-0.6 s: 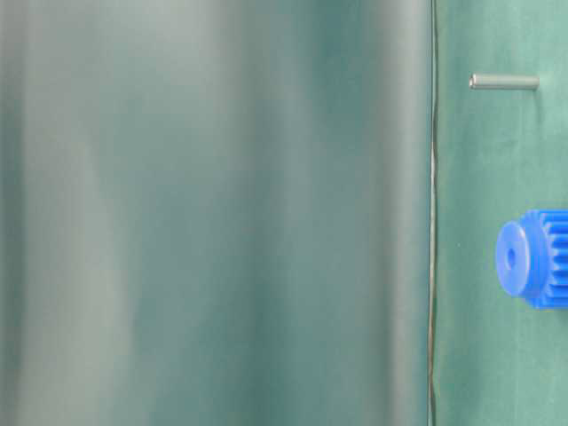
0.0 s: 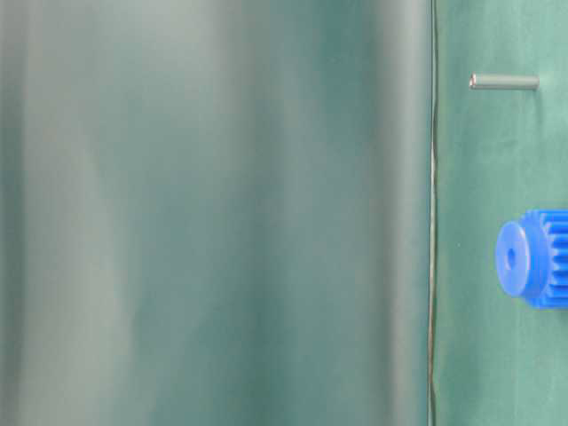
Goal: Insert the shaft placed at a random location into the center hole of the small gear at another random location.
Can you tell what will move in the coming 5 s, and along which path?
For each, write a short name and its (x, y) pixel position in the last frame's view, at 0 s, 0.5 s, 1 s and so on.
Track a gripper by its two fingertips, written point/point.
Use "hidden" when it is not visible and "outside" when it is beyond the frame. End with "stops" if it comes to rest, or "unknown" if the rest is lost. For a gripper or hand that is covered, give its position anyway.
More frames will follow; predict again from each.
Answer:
silver metal shaft: (504, 82) (504, 82) (504, 82) (503, 82) (493, 84) (476, 111) (458, 153) (440, 196) (445, 226) (468, 246) (490, 258)
black robot gripper: outside outside (473, 93)/(444, 87) (484, 95)/(466, 91) (468, 97)/(459, 96) (449, 125)/(441, 123) (429, 169)/(422, 166) (409, 212)/(402, 210) (413, 243)/(407, 240) (436, 264)/(429, 262) (458, 276)/(452, 274)

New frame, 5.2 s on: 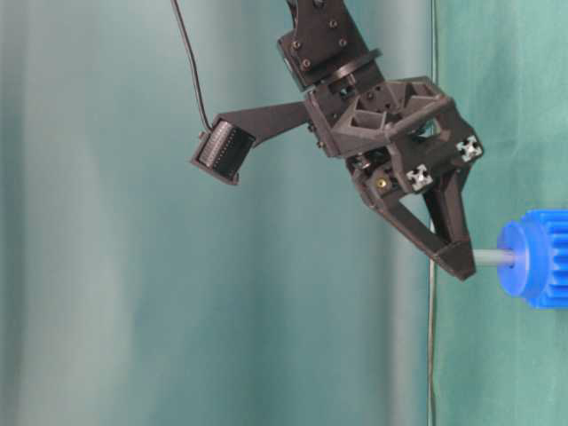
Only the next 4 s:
silver metal shaft: (500, 257) (522, 257) hidden hidden (533, 259) stops
black robot gripper: (468, 276)/(461, 273) (492, 275)/(485, 272) (503, 277)/(494, 274) (512, 279)/(491, 270) (483, 285)/(455, 272) (446, 287)/(420, 272) (406, 201)/(386, 195) (381, 125)/(364, 128) (374, 97)/(357, 104)

